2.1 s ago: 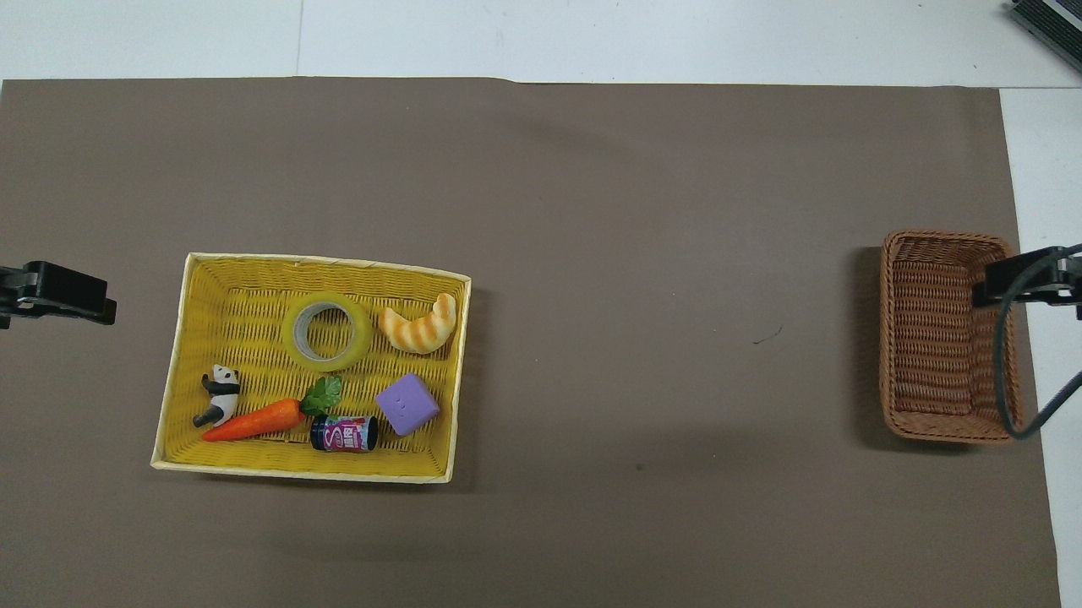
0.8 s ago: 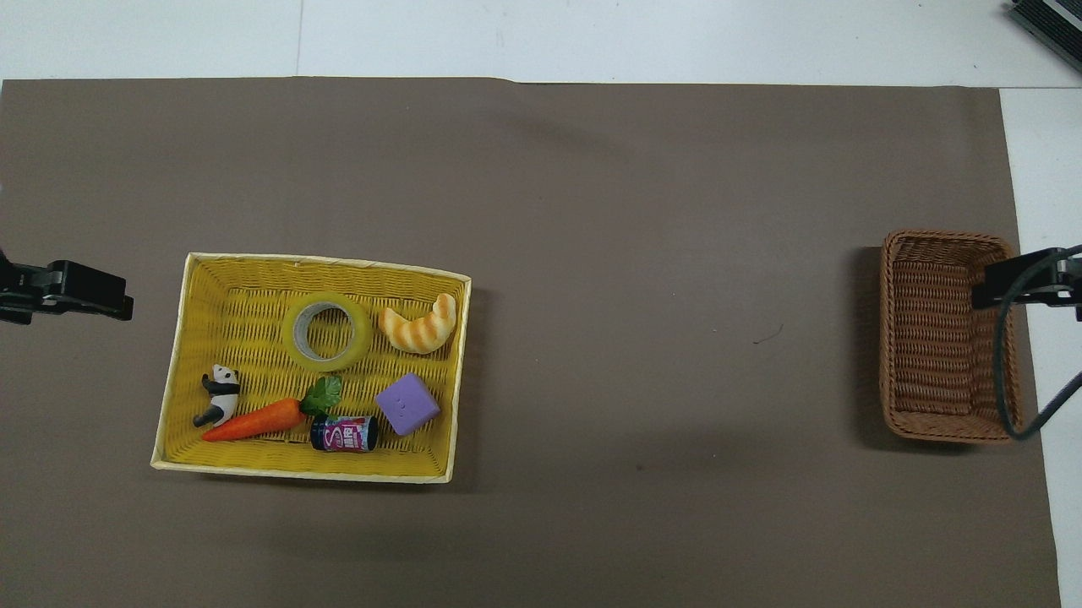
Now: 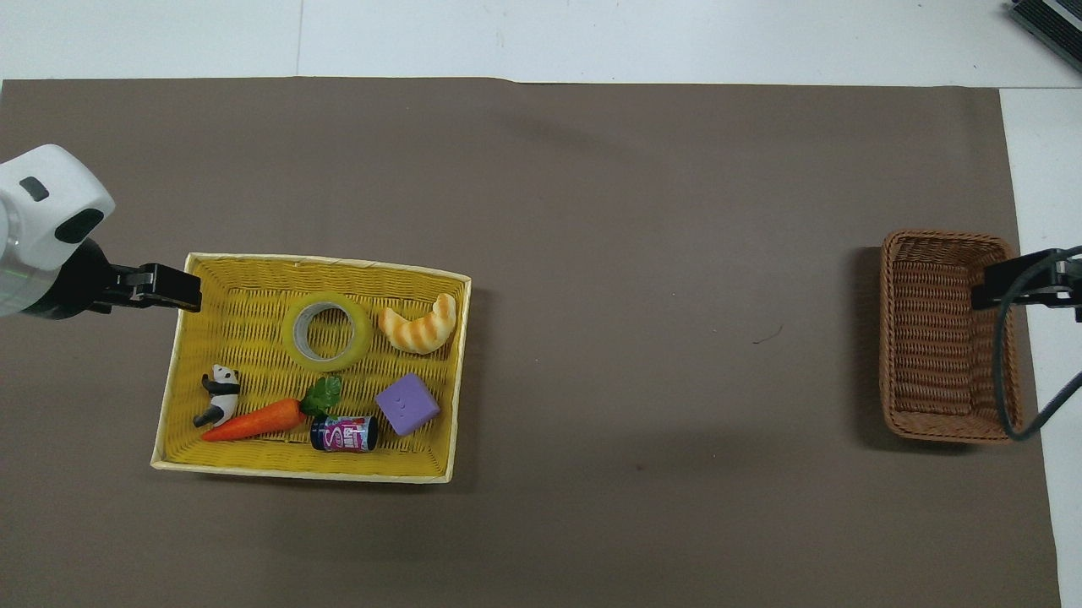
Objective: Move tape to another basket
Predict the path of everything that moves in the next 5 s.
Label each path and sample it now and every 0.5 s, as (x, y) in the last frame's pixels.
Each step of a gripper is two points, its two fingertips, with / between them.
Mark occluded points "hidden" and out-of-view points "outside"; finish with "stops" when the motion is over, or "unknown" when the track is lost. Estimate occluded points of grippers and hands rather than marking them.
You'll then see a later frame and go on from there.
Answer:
yellow tape roll: (326, 331) (326, 331) (326, 331) (326, 331) (326, 331) (328, 329) (315, 306) (326, 291) (429, 312) (566, 343) (686, 385)
robot's left gripper: (192, 299)/(107, 301) (210, 278)/(128, 284) (266, 287)/(196, 298) (298, 316)/(235, 327) (319, 329)/(264, 337) (313, 335)/(296, 338) (296, 315)/(281, 317) (300, 294)/(284, 296) (408, 317)/(392, 318) (550, 340)/(534, 342) (669, 393)/(651, 394)
robot's right gripper: (1078, 309)/(981, 298) (1077, 310)/(981, 299) (1077, 311)/(980, 299) (1077, 311)/(980, 299) (1077, 311)/(980, 300) (1077, 311)/(980, 300) (1077, 312)/(980, 300) (1076, 314)/(980, 303) (993, 359)/(915, 347) (874, 394)/(820, 379) (826, 402)/(782, 383)

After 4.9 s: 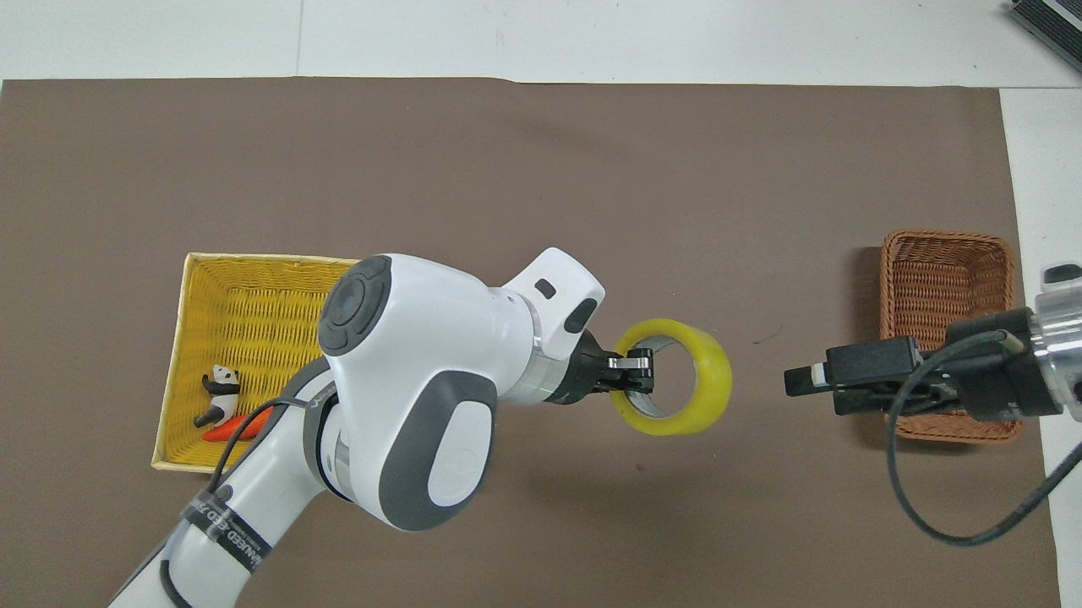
yellow tape roll: (670, 377) (737, 410) (773, 429) (807, 453) (810, 456) (847, 451) (977, 439) (1034, 375) (1016, 307) (989, 285) (971, 302)
robot's left gripper: (645, 378)/(628, 379) (713, 411)/(694, 413) (747, 426)/(728, 427) (782, 448)/(762, 448) (812, 450)/(752, 459) (657, 389)/(589, 422) (453, 328)/(387, 357) (302, 278)/(232, 292) (241, 275)/(160, 285) (189, 272)/(106, 287) (111, 306)/(17, 317)
robot's right gripper: (836, 402)/(791, 383) (816, 401)/(772, 387) (817, 404)/(774, 392) (807, 419)/(782, 413) (810, 421)/(784, 416) (822, 419)/(796, 413) (966, 413)/(939, 414) (1063, 355)/(1021, 363) (1025, 271)/(992, 296) (991, 256)/(963, 285) (967, 279)/(939, 307)

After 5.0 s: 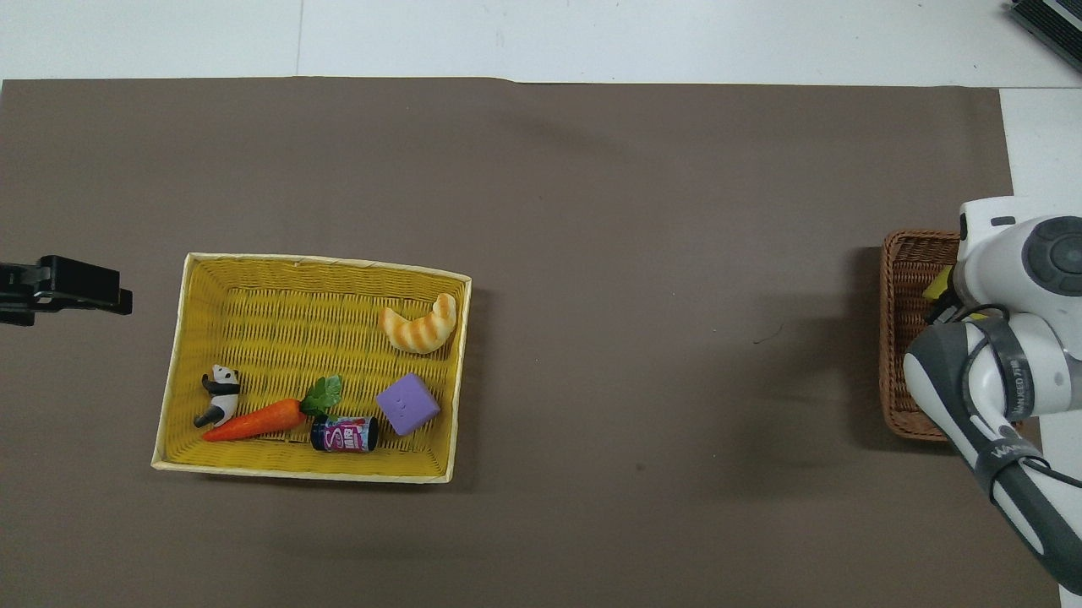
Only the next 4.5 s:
robot's left gripper: (117, 302)/(24, 314) (96, 329)/outside (62, 328)/outside (62, 318)/outside (70, 316)/outside (78, 291)/outside stops
robot's right gripper: (968, 278)/(941, 305) (976, 274)/(927, 318) (975, 281)/(908, 311) (921, 285)/(841, 289) (1033, 271)/(934, 267) outside/(974, 276) (1077, 329)/(972, 308) outside/(980, 322) stops

